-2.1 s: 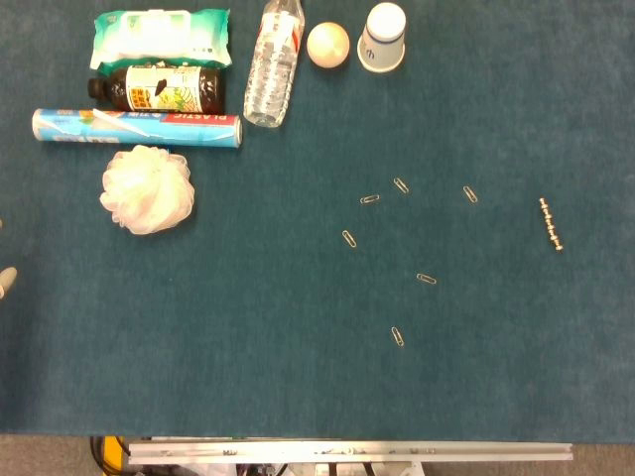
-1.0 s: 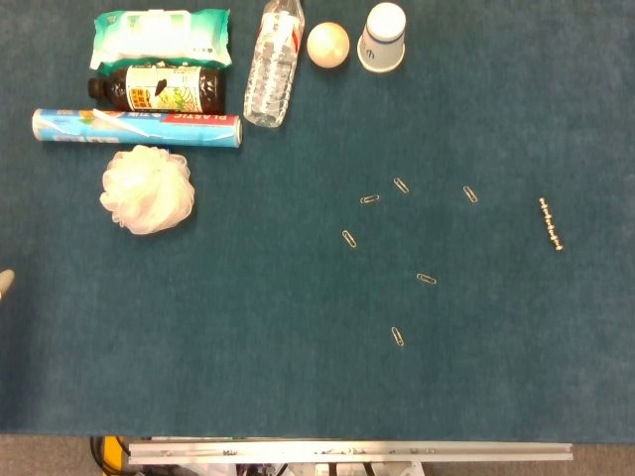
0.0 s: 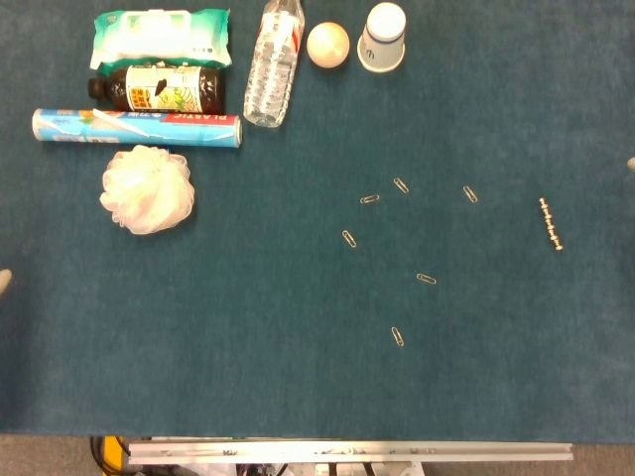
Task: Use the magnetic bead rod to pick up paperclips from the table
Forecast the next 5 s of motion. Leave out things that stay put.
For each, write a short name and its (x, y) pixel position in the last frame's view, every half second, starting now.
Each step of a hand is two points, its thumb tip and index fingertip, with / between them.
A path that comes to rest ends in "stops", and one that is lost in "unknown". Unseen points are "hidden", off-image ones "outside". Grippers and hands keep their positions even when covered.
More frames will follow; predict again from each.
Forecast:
right robot hand: (633, 224)/(630, 164) (619, 243)/(602, 187) (610, 239)/(592, 186) (595, 235)/(583, 186) (560, 245)/(545, 195) (554, 250)/(536, 206) (558, 249)/(540, 205) (565, 245)/(548, 202) (566, 243)/(550, 200) (565, 243)/(549, 200) (577, 235)/(564, 190)

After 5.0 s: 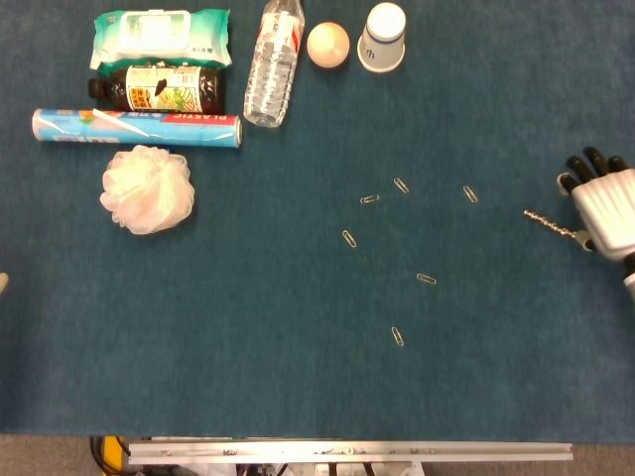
right robot hand: (577, 235)/(564, 190) (566, 241)/(549, 198) (580, 233)/(567, 188) (575, 233)/(562, 189) (573, 231)/(558, 188) (570, 227)/(557, 184) (546, 234)/(536, 199) (539, 227)/(534, 203) (543, 224)/(539, 206) (540, 224)/(536, 210) (540, 226)/(536, 211)

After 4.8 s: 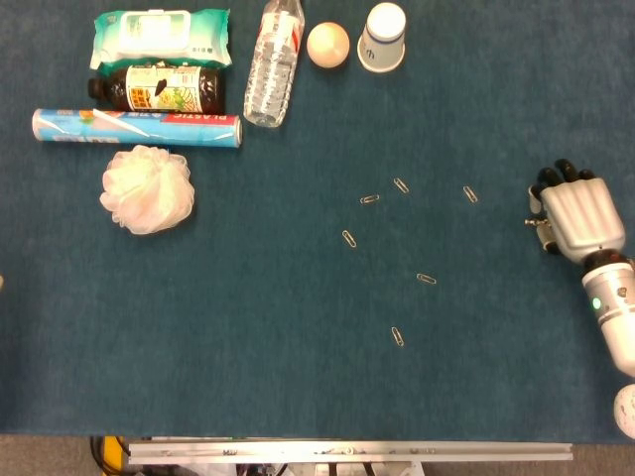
magnetic bead rod: (553, 224) (553, 224) (553, 224) (553, 224) (553, 224) (549, 223) (541, 221) (526, 216) (511, 198) (488, 187) (475, 189)
right robot hand: (541, 224)/(537, 210) (540, 229)/(535, 212) (538, 232)/(532, 214) (537, 231)/(533, 216) (537, 229)/(533, 216) (533, 228)/(530, 216) (531, 226)/(529, 215) (524, 220)/(522, 209) (514, 202)/(511, 190) (492, 189)/(488, 178) (479, 194)/(475, 182)

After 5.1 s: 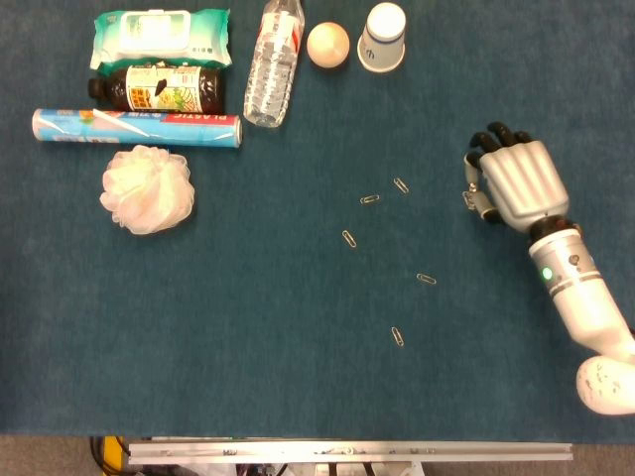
magnetic bead rod: (472, 189) (459, 209) (453, 217) (447, 239) (437, 258) (433, 262) (434, 247) (435, 216) (428, 195) (418, 182) (411, 174)
metal paperclip: (467, 199) (446, 223) (440, 230) (435, 252) (429, 272) (426, 275) (425, 260) (426, 230) (419, 210) (410, 198) (404, 190)
metal paperclip: (427, 279) (427, 279) (427, 279) (427, 279) (426, 279) (425, 277) (425, 263) (426, 233) (418, 213) (410, 200) (404, 192)
right robot hand: (476, 194)/(472, 182) (464, 205)/(459, 194) (459, 212)/(452, 201) (451, 236)/(444, 225) (442, 255)/(435, 246) (438, 259)/(430, 249) (440, 244)/(432, 232) (442, 212)/(433, 200) (434, 190)/(426, 178) (423, 177)/(416, 166) (416, 169)/(408, 157)

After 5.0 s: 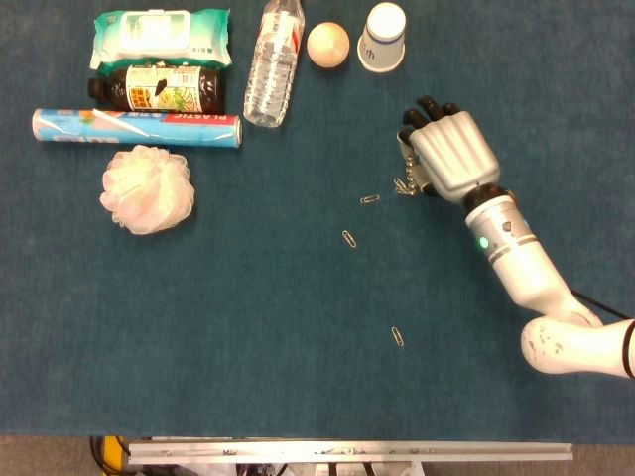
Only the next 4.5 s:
magnetic bead rod: (411, 174) (410, 172) (412, 175) (412, 177) (436, 177) (477, 185) (528, 198) (534, 206) (534, 190) (534, 185)
metal paperclip: (404, 190) (403, 188) (404, 192) (404, 193) (424, 191) (461, 199) (512, 211) (522, 228) (545, 213) (551, 208)
metal paperclip: (404, 192) (403, 190) (404, 194) (404, 196) (424, 194) (461, 204) (511, 215) (522, 230) (544, 215) (550, 210)
metal paperclip: (401, 185) (401, 185) (402, 184) (403, 191) (426, 197) (462, 202) (512, 213) (523, 229) (538, 223) (542, 221)
right robot hand: (416, 169)/(408, 157) (415, 167)/(408, 155) (417, 169)/(410, 158) (417, 172)/(410, 160) (442, 173)/(435, 160) (483, 183)/(476, 171) (534, 196)/(529, 182) (545, 200)/(537, 176) (569, 201)/(559, 138) outside

